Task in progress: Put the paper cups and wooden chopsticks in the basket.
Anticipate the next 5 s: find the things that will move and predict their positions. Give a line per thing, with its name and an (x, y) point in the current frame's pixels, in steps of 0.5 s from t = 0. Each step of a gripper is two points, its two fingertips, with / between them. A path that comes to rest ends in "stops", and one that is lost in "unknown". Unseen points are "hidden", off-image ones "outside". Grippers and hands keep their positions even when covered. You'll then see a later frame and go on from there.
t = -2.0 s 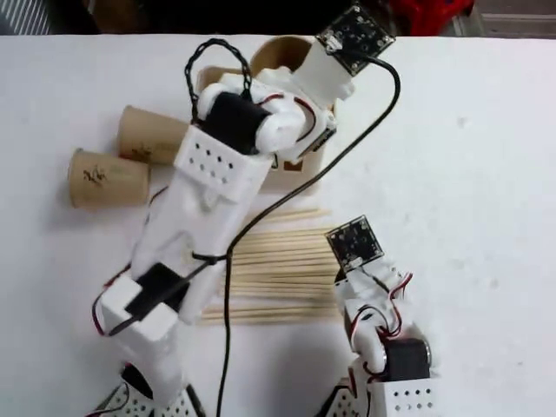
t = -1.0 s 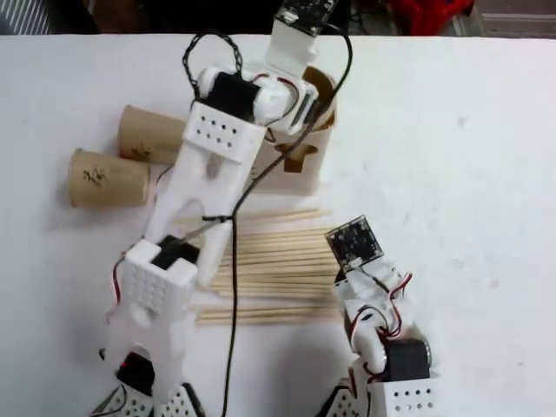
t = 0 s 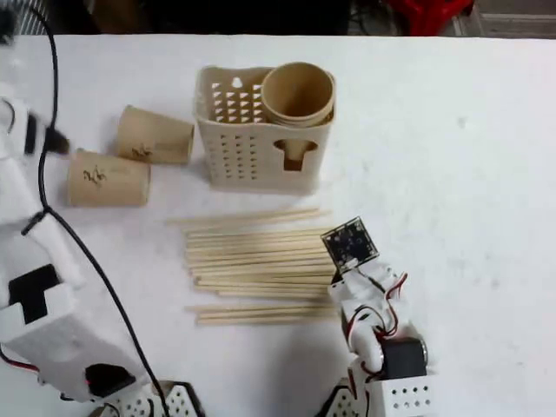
brown paper cup: (109, 180) (109, 180) (122, 178) (138, 175) (155, 173) (121, 129) (167, 96) (274, 76) (276, 69) (275, 70) (287, 87)
left gripper: (68, 148)/(35, 146) (97, 187)/(62, 178) (117, 190)/(89, 181) (135, 185)/(115, 177) (153, 179)/(141, 174) (127, 137)/(116, 132) (175, 107)/(164, 100) (280, 90)/(268, 82) (280, 76)/(268, 68) (281, 78)/(269, 70) (301, 83)/(275, 67)

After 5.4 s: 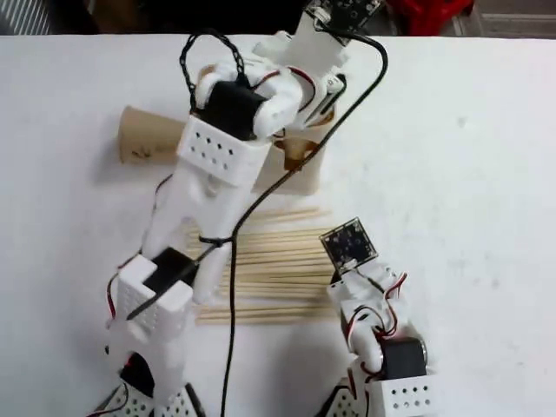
brown paper cup: (155, 137) (155, 137) (155, 137) (155, 137) (155, 137) (162, 138) (168, 139) (142, 110) (178, 54) (284, 32) (286, 37)
left gripper: (316, 87)/(280, 64) (285, 76)/(261, 66) (191, 66)/(167, 59) (109, 91)/(82, 96) (139, 113)/(105, 122) (163, 127)/(132, 135) (159, 131)/(143, 136) (124, 105)/(115, 108) (156, 57)/(147, 53) (260, 41)/(253, 29) (274, 49)/(266, 37)

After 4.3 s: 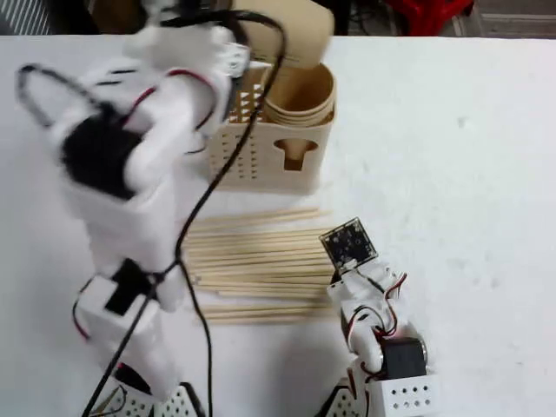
brown paper cup: (283, 30) (285, 35) (288, 39) (288, 47) (295, 82) (298, 96) stops
left gripper: (254, 38)/(248, 26) (268, 46)/(261, 34) (283, 54)/(275, 42) (286, 56)/(278, 43) (291, 71)/(276, 41) (276, 75)/(257, 42) (246, 74)/(227, 46) (178, 113)/(155, 99) (126, 178)/(103, 177) (120, 233)/(103, 233) (120, 233)/(103, 233)
right gripper: (338, 277)/(347, 274) (338, 277)/(347, 274) (338, 277)/(347, 274) (338, 277)/(347, 274) (338, 277)/(347, 274) (338, 277)/(347, 274) (338, 277)/(347, 274) (350, 275)/(366, 268) (335, 266)/(353, 250) (270, 254)/(278, 229) (260, 252)/(264, 229)

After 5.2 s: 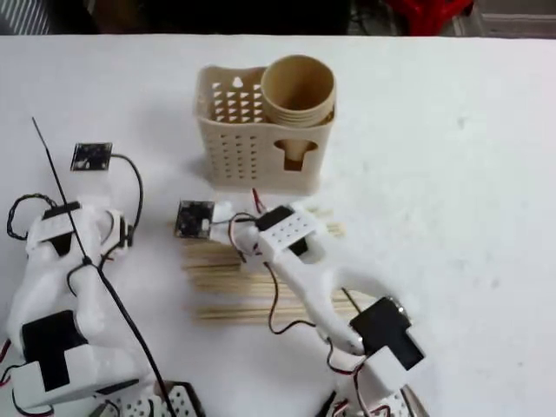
wooden chopstick: (265, 235) (261, 240) (272, 215) (219, 104) (219, 46) (233, 122) (229, 132) stops
right gripper: (255, 251)/(258, 228) (255, 242)/(256, 236) (261, 215)/(265, 208) (208, 94)/(216, 89) (201, 7)/(209, 4) (195, 16)/(233, 19) (213, 49)/(243, 42) (251, 167)/(272, 151) (258, 242)/(271, 222) (258, 262)/(267, 243) (256, 263)/(264, 246)

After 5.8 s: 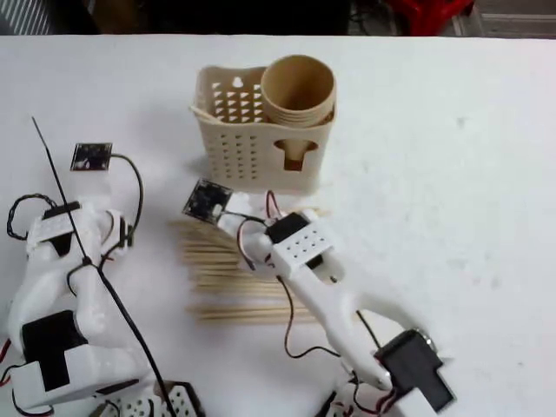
wooden chopstick: (255, 222) (255, 222) (255, 222) (255, 222) (255, 222) (255, 222) (255, 222) (259, 223) (249, 177) (229, 99) (208, 52)
right gripper: (255, 263)/(260, 251) (252, 264)/(259, 247) (252, 264)/(259, 247) (256, 262)/(263, 248) (257, 262)/(264, 247) (257, 256)/(265, 243) (259, 249)/(269, 231) (260, 236)/(266, 225) (252, 190)/(257, 184) (237, 123)/(245, 120) (192, 26)/(202, 23)

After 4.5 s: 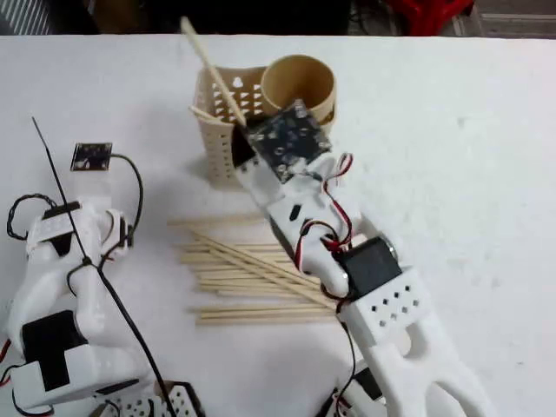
wooden chopstick: (229, 99) (208, 52) (248, 109) (250, 108) (253, 107) (255, 106) (255, 106) (255, 106) (255, 106) hidden hidden
wooden chopstick: (269, 268) (269, 268) (269, 268) (269, 268) (269, 268) (269, 268) (269, 268) (268, 264) (264, 236) (230, 140) (196, 43)
right gripper: (237, 123)/(245, 120) (192, 26)/(202, 23) (190, 33)/(228, 28) (212, 121)/(237, 110) (234, 210)/(246, 193) (251, 281)/(252, 259) (249, 279)/(251, 258) (252, 267)/(253, 257) (250, 234)/(253, 227) (213, 123)/(220, 118) (176, 12)/(188, 9)

